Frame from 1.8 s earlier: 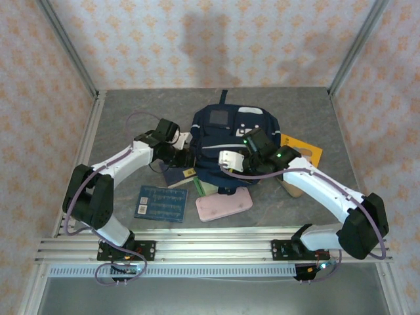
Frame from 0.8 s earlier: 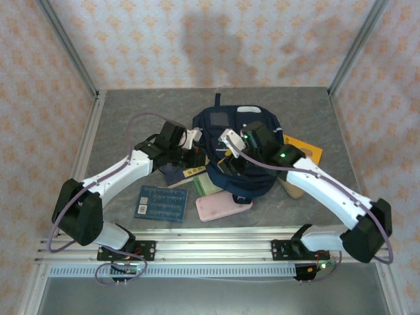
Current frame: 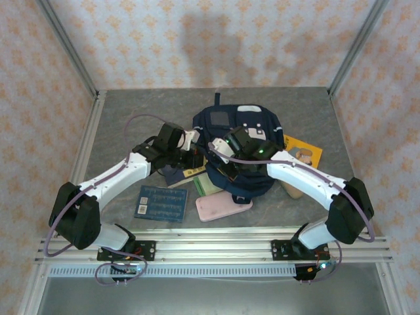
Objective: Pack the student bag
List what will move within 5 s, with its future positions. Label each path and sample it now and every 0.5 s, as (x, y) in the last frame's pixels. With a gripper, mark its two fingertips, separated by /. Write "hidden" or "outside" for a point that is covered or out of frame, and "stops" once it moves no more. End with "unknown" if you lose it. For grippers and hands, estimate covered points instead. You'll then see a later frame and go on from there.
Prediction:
navy backpack: (238, 150) (238, 150) (238, 150) (225, 145) (212, 143) (206, 148) (206, 150) (205, 150) (199, 145) (182, 143) (171, 142)
robot's left gripper: (204, 161)/(204, 161) (199, 159)/(199, 159) (192, 147)/(192, 147) (180, 133)/(180, 133) (166, 130)/(166, 130) (162, 150)/(174, 149) (204, 152)/(220, 162) (218, 153)/(226, 159) (213, 142)/(213, 142) (183, 120)/(183, 120) (174, 115)/(174, 115)
robot's right gripper: (222, 167)/(222, 167) (224, 168)/(224, 168) (224, 170)/(224, 169) (213, 151)/(213, 151) (218, 139)/(222, 136) (252, 145)/(256, 145) (256, 152)/(268, 153) (261, 162)/(273, 163) (261, 163)/(273, 164) (256, 164)/(267, 165) (261, 162)/(286, 166)

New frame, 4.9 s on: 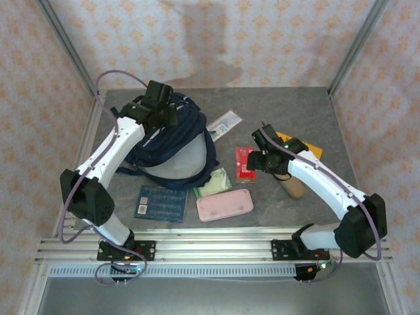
navy backpack: (170, 142) (174, 143) (175, 143) (175, 143) (175, 143) (175, 143) (175, 143) (175, 143) (176, 143) stops
tan glasses case: (289, 180) (289, 180) (287, 181) (285, 183) (280, 186) (279, 190) (278, 190) (278, 189) (257, 176) (216, 154) hidden
robot's left gripper: (169, 116)/(169, 116) (183, 121)/(183, 121) (185, 121)/(185, 121) (184, 123)/(184, 123) (185, 124)/(185, 124) (185, 124)/(185, 124) (185, 124)/(185, 124) (185, 126)/(185, 126) (182, 120)/(182, 120) (181, 107)/(181, 107) (174, 102)/(174, 102)
robot's right gripper: (254, 164)/(274, 167) (272, 166)/(295, 167) (268, 169)/(288, 171) (280, 167)/(299, 174) (276, 169)/(292, 186) (276, 174)/(291, 192) (269, 180)/(288, 194) (273, 187)/(284, 193) (272, 163)/(282, 168) (212, 145)/(221, 150) (176, 126)/(190, 139)

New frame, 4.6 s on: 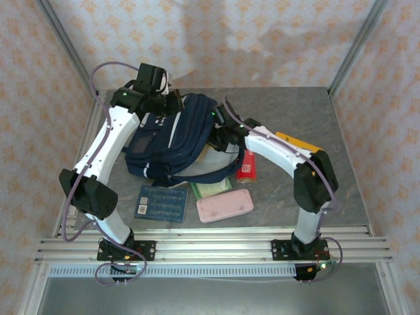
navy backpack: (180, 140) (176, 139) (171, 139) (172, 147) stops
robot's left gripper: (180, 106)/(180, 106) (170, 100)/(170, 100) (166, 101)/(166, 101) (183, 115)/(186, 114) (190, 147)/(204, 148) (193, 195)/(206, 198) (191, 206)/(203, 207) (196, 197)/(210, 199) (192, 185)/(206, 186) (186, 187)/(200, 188) (182, 188)/(197, 188)
robot's right gripper: (198, 138)/(207, 143) (175, 125)/(191, 138) (209, 126)/(226, 136) (234, 162)/(251, 166) (239, 196)/(254, 199) (237, 198)/(257, 204) (239, 199)/(260, 205) (240, 196)/(261, 207) (243, 181)/(253, 205) (242, 189)/(248, 212) (239, 192)/(246, 213)

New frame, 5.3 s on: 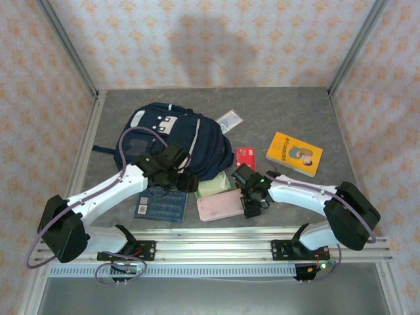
pink pencil case: (225, 205) (232, 184) (233, 165) (233, 157) (227, 156) (223, 159) (220, 162) (218, 165) (220, 166) (223, 166) (225, 166)
robot's left gripper: (180, 186)/(195, 187) (184, 174)/(207, 174) (199, 169)/(215, 164) (209, 157)/(214, 155) (208, 156)/(211, 154) (194, 157)/(197, 156) (191, 164)/(193, 163) (193, 164)/(195, 163) (198, 163)/(200, 162) stops
robot's right gripper: (241, 191)/(247, 211) (250, 170)/(255, 191) (253, 154)/(255, 174) (253, 144)/(253, 165) (252, 136)/(258, 162) (238, 148)/(255, 154) (235, 144)/(239, 152) (238, 148)/(235, 154) (240, 157)/(238, 161) (240, 167)/(240, 171) (241, 165)/(240, 169)

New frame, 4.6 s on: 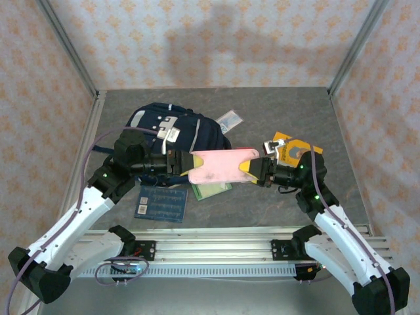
navy backpack: (173, 144) (173, 144) (173, 144) (173, 144) (173, 144) (172, 143) (173, 140) (165, 136) (168, 134) (176, 132) (170, 125)
pink pencil case: (224, 166) (225, 166) (226, 165) (245, 168) (261, 173) (266, 175) (261, 165) (238, 144) (209, 132) (182, 123) hidden
robot's left gripper: (200, 164)/(202, 162) (200, 164)/(202, 163) (195, 169)/(203, 164) (172, 152)/(189, 147) (190, 137)/(212, 140) (198, 141)/(204, 143) (193, 126)/(193, 126) (159, 106)/(159, 106) (167, 107)/(167, 107) (168, 99)/(168, 99) (160, 92)/(160, 92)
robot's right gripper: (240, 167)/(240, 171) (241, 165)/(241, 168) (244, 165)/(244, 167) (259, 168)/(262, 171) (275, 175)/(280, 177) (275, 177)/(280, 180) (271, 168)/(277, 170) (248, 143)/(252, 146) (230, 121)/(235, 124) (185, 126)/(190, 129) (161, 127)/(177, 132)

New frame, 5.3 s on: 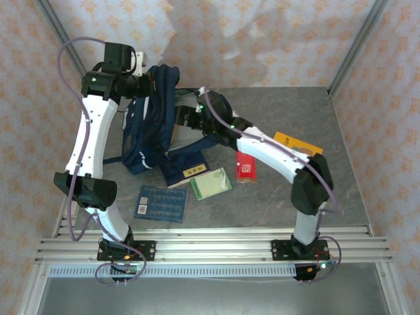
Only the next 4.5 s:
navy backpack: (167, 121) (169, 129) (172, 137) (170, 138) stops
robot's left gripper: (150, 86)/(150, 86) (149, 90)/(149, 90) (172, 108)/(178, 108) (164, 114)/(177, 112) (184, 175)/(192, 173) (193, 184)/(198, 182) (193, 187)/(197, 185) (194, 186)/(198, 185) (178, 187)/(191, 182) (189, 192)/(199, 185)
robot's right gripper: (174, 114)/(190, 117) (219, 127)/(234, 131) (241, 149)/(256, 153) (238, 157)/(251, 161) (223, 167)/(234, 171) (216, 173)/(227, 176) (216, 175)/(226, 179) (215, 179)/(219, 181) (220, 180)/(221, 180) (217, 176)/(218, 176)

